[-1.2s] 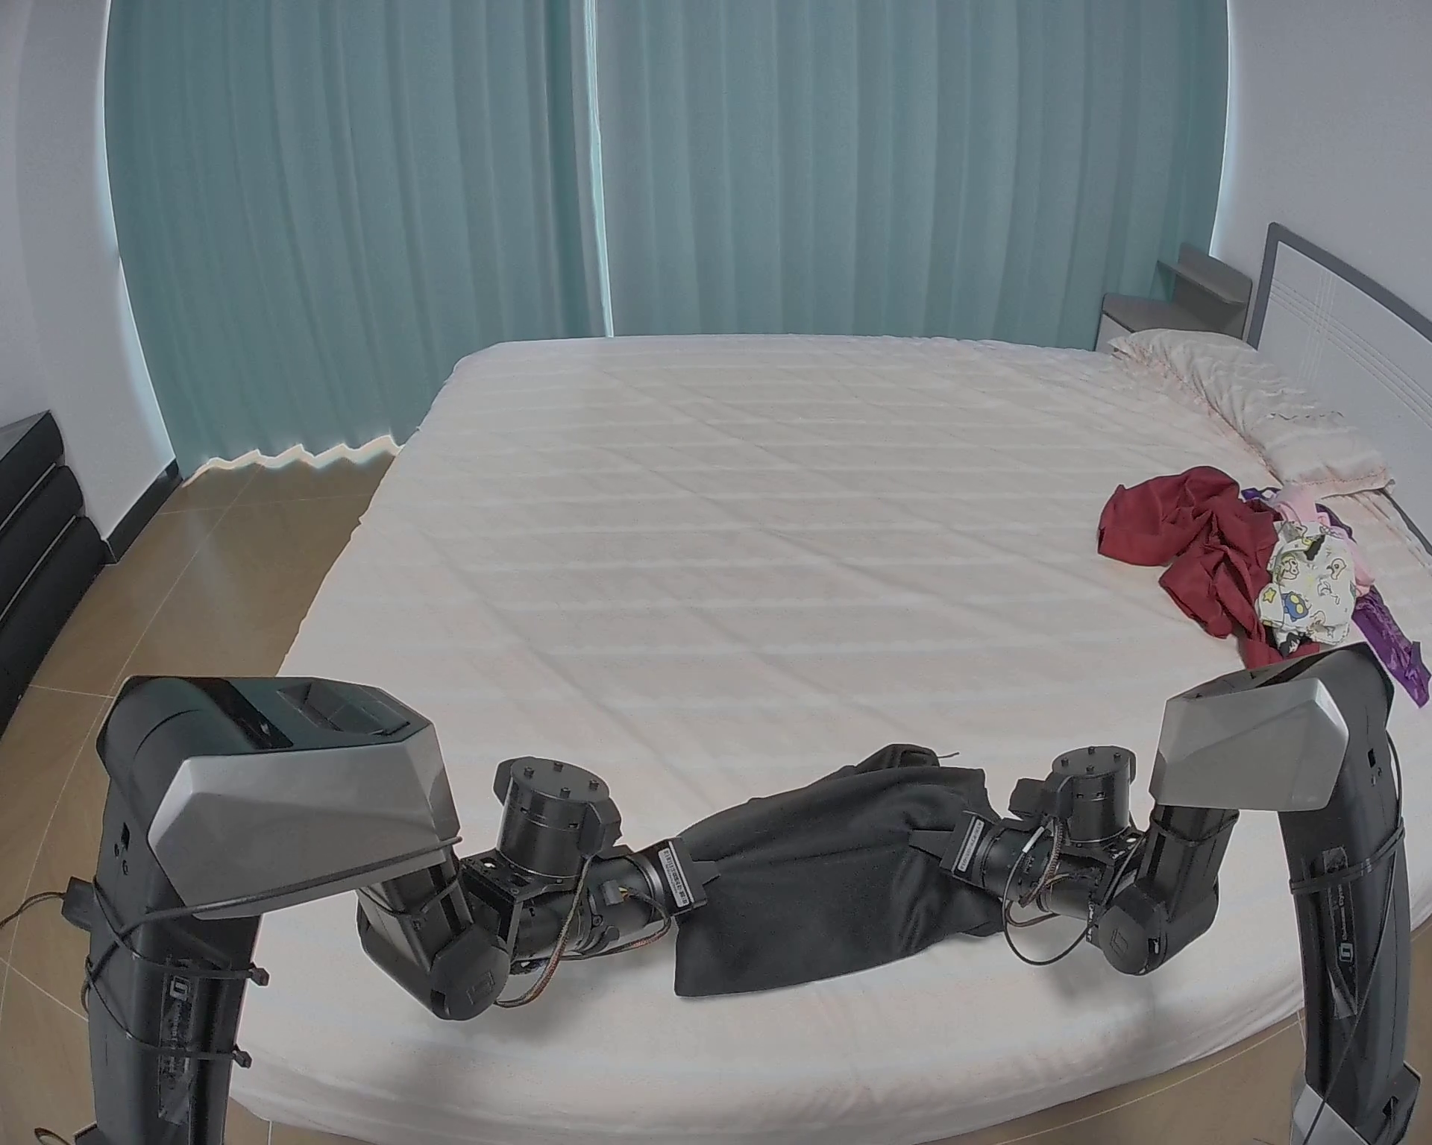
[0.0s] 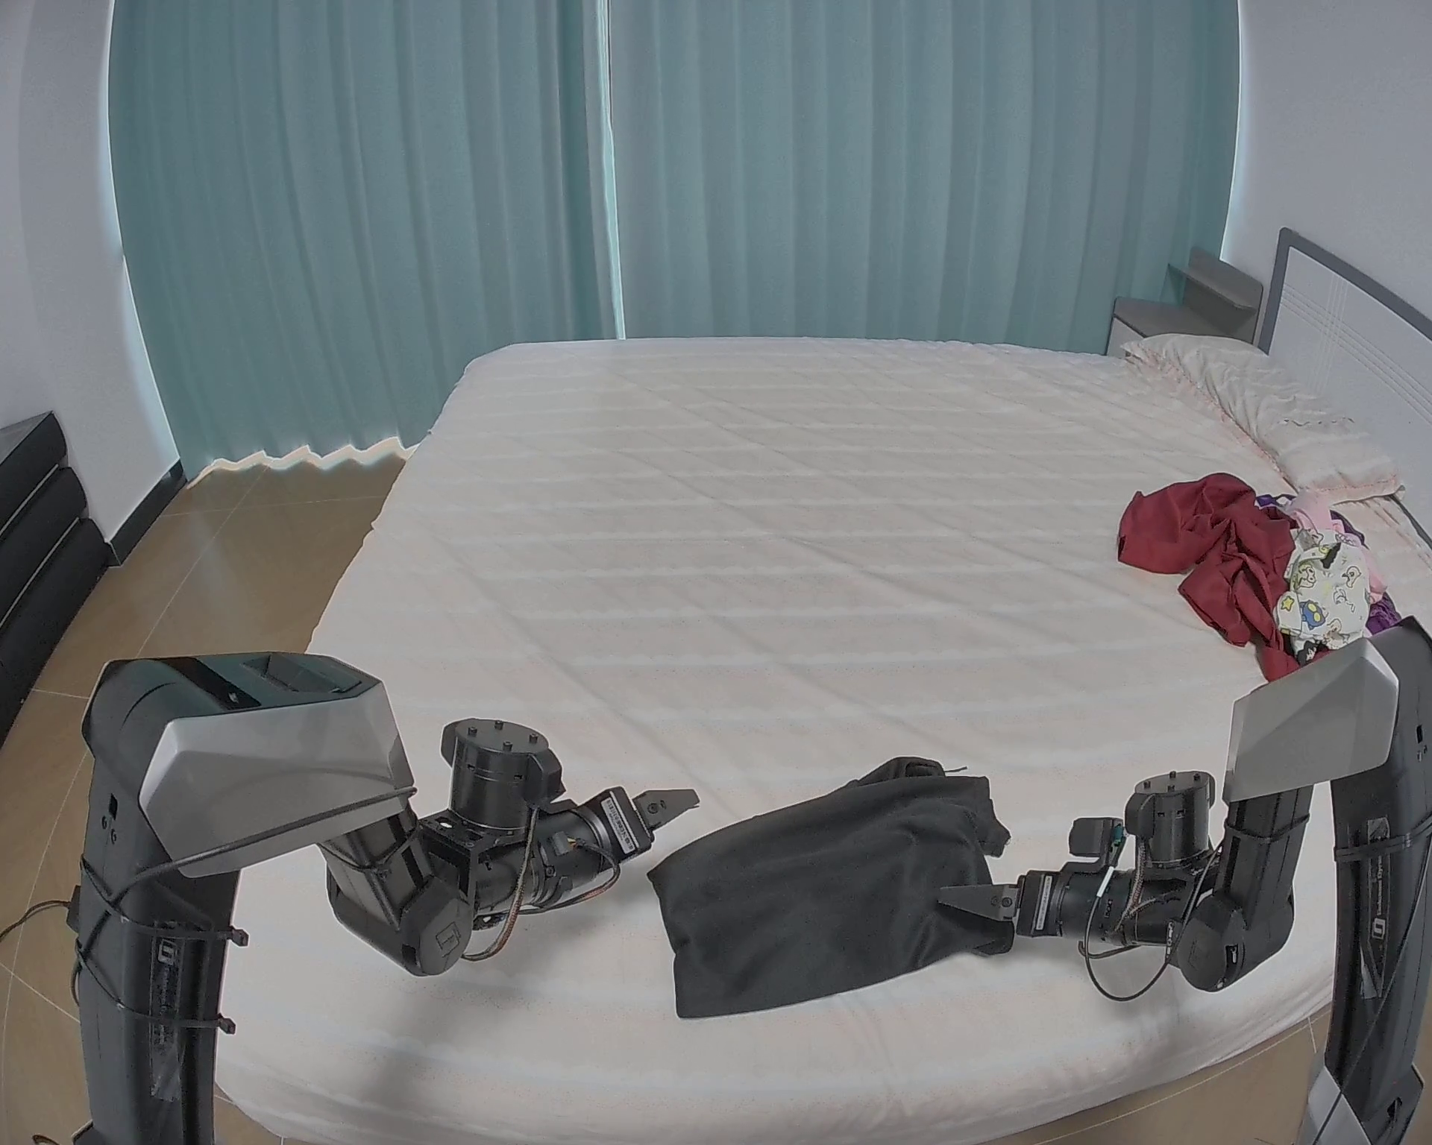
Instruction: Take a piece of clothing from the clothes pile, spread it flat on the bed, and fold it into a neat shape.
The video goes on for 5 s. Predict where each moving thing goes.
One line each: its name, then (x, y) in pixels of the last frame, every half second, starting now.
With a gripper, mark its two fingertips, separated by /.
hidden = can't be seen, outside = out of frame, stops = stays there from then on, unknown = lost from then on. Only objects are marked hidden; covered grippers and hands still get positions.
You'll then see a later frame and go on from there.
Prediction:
robot's left gripper: (615, 840)/(691, 797) (618, 846)/(694, 805) (632, 865)/(713, 831) (656, 865)/(724, 840) (672, 828)/(678, 826) (663, 821)/(668, 818) (660, 827)/(666, 825) (658, 831)/(664, 828) (649, 837)/(670, 828) (602, 832)/(683, 793) (482, 694)/(565, 647)
robot's right gripper: (943, 890)/(1002, 892) (980, 918)/(984, 918) (962, 931)/(1012, 920) (959, 883)/(1013, 888) (970, 794)/(1014, 826) (947, 767)/(1004, 801) (953, 774)/(967, 783) (974, 756)/(977, 758) (975, 743)/(982, 749) (989, 700)/(1036, 751) (1104, 626)/(1146, 690)

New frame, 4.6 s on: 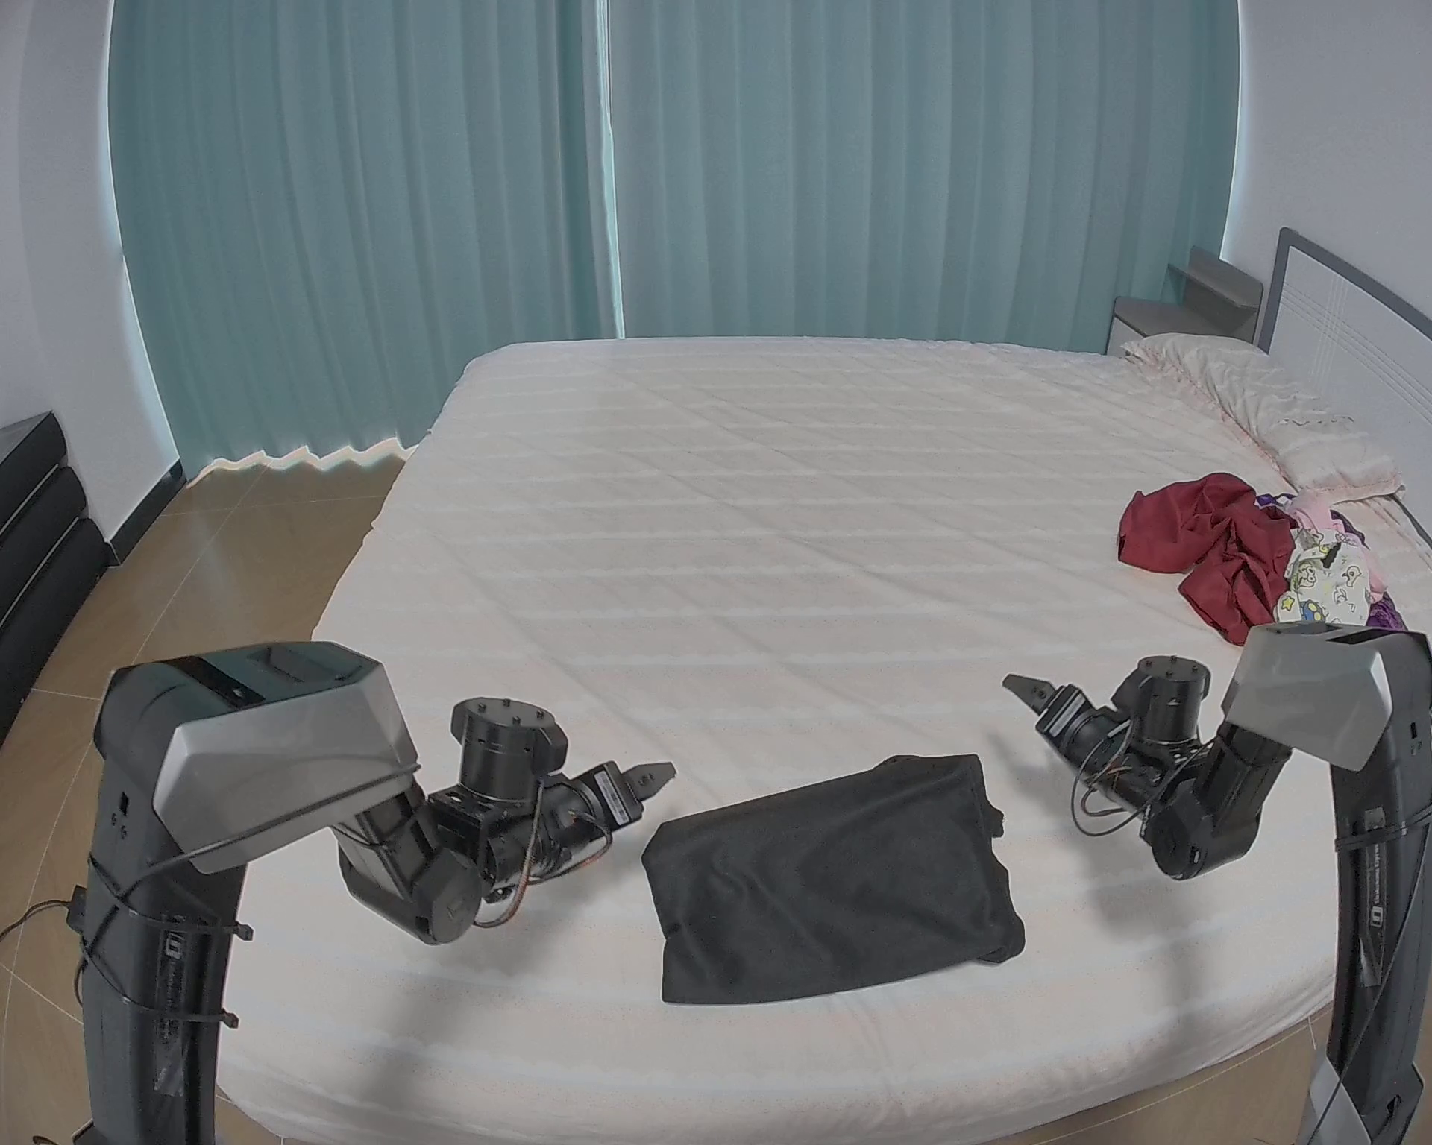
robot's left gripper: (588, 810)/(668, 770) (445, 692)/(530, 642) (233, 735)/(318, 683) (108, 836)/(187, 809) (38, 939)/(122, 949) (45, 944)/(139, 983) (72, 955)/(175, 1014) stops
robot's right gripper: (1013, 679)/(1058, 733) (1129, 610)/(1170, 677) (1283, 610)/(1320, 670) (1347, 814)/(1386, 829) (1339, 961)/(1412, 913) (1331, 987)/(1409, 921) (1351, 964)/(1429, 913) (1348, 964)/(1426, 910) (1336, 978)/(1420, 910) (1352, 957)/(1426, 910) (1346, 963)/(1421, 913)

